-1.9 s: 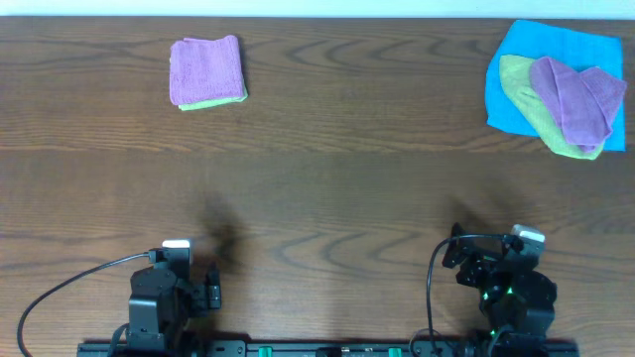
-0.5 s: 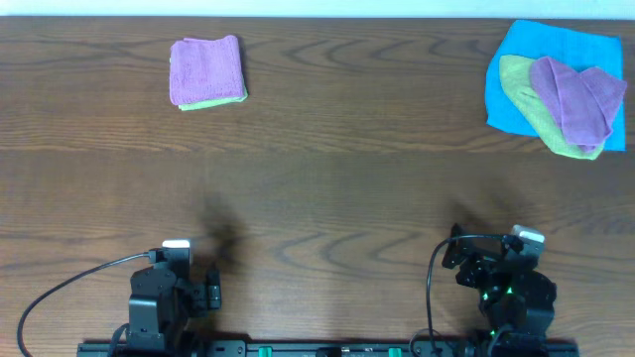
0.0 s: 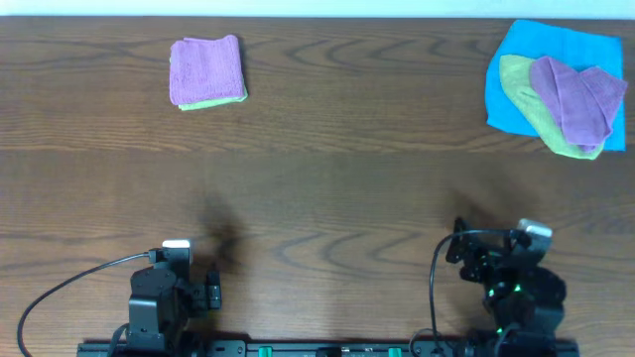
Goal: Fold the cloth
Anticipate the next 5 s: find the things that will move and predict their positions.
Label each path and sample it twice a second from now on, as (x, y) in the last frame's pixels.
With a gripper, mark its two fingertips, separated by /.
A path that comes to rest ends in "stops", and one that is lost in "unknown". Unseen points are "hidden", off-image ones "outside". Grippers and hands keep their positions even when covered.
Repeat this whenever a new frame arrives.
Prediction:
purple cloth: (579, 101) (579, 101) (579, 101) (579, 101) (579, 101) (579, 101) (579, 101) (575, 93) (543, 53) (415, 97) (384, 165)
robot's right gripper: (460, 217)/(505, 230) (576, 152)/(615, 195) (581, 132)/(594, 169) (598, 125)/(615, 156) (602, 120)/(617, 150) (605, 110)/(611, 135) (583, 118)/(585, 129) (582, 113)/(582, 113) (561, 32)/(561, 32) (416, 89)/(416, 89) (367, 143)/(375, 146)

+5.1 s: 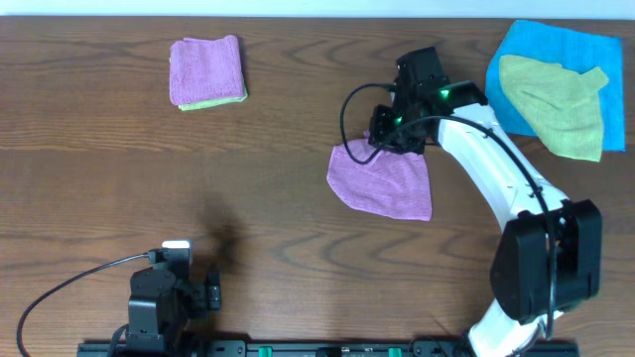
purple cloth: (383, 178) (385, 149) (384, 147) (384, 145) (378, 140) (396, 83) (386, 132) (365, 167) stops
robot's right gripper: (372, 138)/(375, 139) (391, 68)/(425, 77) (409, 102)/(447, 114) (399, 109)/(419, 126) (399, 104)/(399, 104) (414, 22)/(414, 22) (362, 121)/(376, 123) (344, 136)/(394, 138) (338, 135)/(374, 118) (320, 117)/(356, 131) (335, 130)/(357, 150)

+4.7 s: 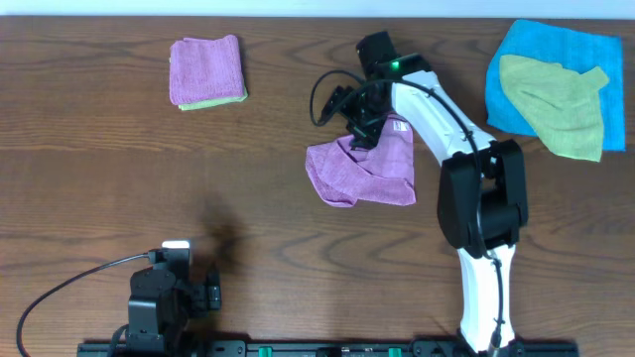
purple cloth: (365, 167) (365, 167) (365, 167) (365, 167) (365, 167) (366, 169) (385, 173) (403, 185) (411, 198) (418, 179) (425, 150)
robot's right gripper: (321, 121)/(349, 144) (345, 130)/(354, 138) (341, 130)/(352, 140) (337, 126)/(354, 142) (346, 137)/(346, 137) (347, 146)/(347, 146) (384, 142)/(384, 142) (432, 187)/(432, 187) (468, 210)/(468, 210) (453, 169)/(453, 169) (448, 87)/(448, 87)

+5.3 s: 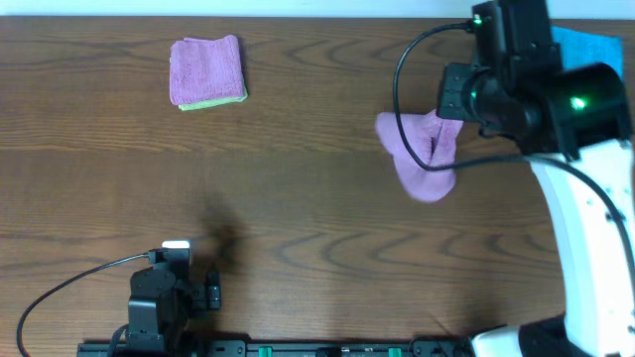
purple cloth: (424, 150) (426, 153) (427, 155) (401, 118) (391, 138) (382, 132) (374, 115) (365, 99) (360, 95) (356, 97) (357, 100)
robot's left gripper: (164, 265)/(214, 266) (164, 264)/(214, 265) (222, 237)/(252, 232) (252, 250)/(263, 234) (274, 251)/(291, 235) (332, 211)/(342, 189) (364, 186)/(365, 162) (350, 176)/(347, 149) (341, 171)/(338, 146) (340, 171)/(339, 148) (365, 157)/(365, 135)
robot's right gripper: (457, 90)/(457, 90) (457, 102)/(457, 102) (450, 80)/(450, 80) (468, 47)/(468, 47) (434, 69)/(434, 69) (444, 39)/(444, 39) (448, 22)/(448, 22) (404, 17)/(404, 17) (389, 17)/(389, 17) (383, 16)/(383, 16) (373, 19)/(373, 19)

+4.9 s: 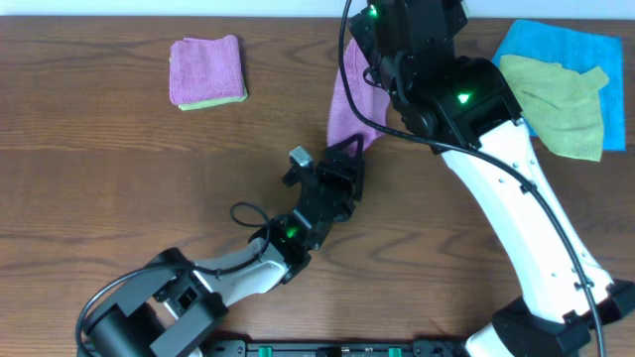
purple cloth: (358, 100) (352, 100) (352, 96) (356, 95) (360, 93) (362, 92) (362, 92) (364, 94) (365, 105) (364, 132) (367, 159)
robot's left gripper: (362, 158)/(361, 135) (353, 155)/(354, 135) (373, 125)/(373, 107) (377, 134)/(382, 105) (372, 133)/(382, 106) (347, 130)/(355, 102) (353, 128)/(359, 109) (356, 120)/(357, 120) (372, 118)/(372, 117) (351, 140)/(351, 140) (323, 140)/(323, 140)
robot's right gripper: (373, 19)/(373, 19) (372, 19)/(372, 19) (372, 18)/(372, 18) (372, 18)/(372, 18) (385, 14)/(385, 14) (390, 12)/(390, 12) (390, 13)/(390, 13) (390, 13)/(390, 13) (396, 17)/(396, 17) (432, 62)/(432, 62) (454, 101)/(454, 101)

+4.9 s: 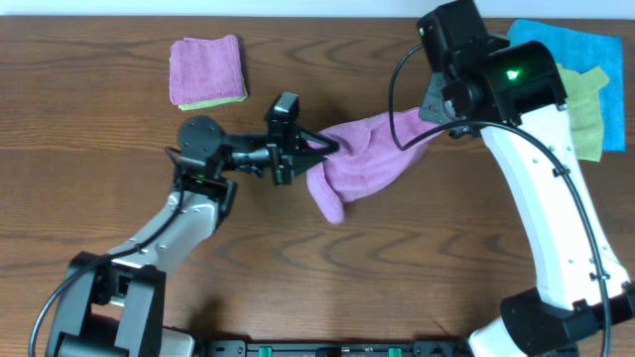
purple cloth: (367, 158) (370, 165) (373, 173) (374, 207) (374, 241) (362, 208) (344, 197) (358, 217) (372, 237) (371, 234) (362, 220)
robot's left gripper: (334, 146)/(334, 145) (319, 138)/(319, 137) (341, 165)/(341, 164) (343, 197)/(343, 197) (330, 236)/(330, 236) (311, 199)/(311, 198) (304, 180)/(304, 180) (320, 214)/(319, 213) (329, 232)/(329, 231) (318, 227)/(319, 226) (281, 210)/(293, 199)
robot's right gripper: (456, 106)/(456, 106) (438, 132)/(438, 132) (444, 153)/(444, 153) (479, 186)/(479, 186) (462, 224)/(462, 224) (441, 152)/(441, 152) (442, 167)/(442, 167) (479, 240)/(479, 240) (481, 240)/(481, 240) (454, 176)/(454, 176) (415, 125)/(440, 139)

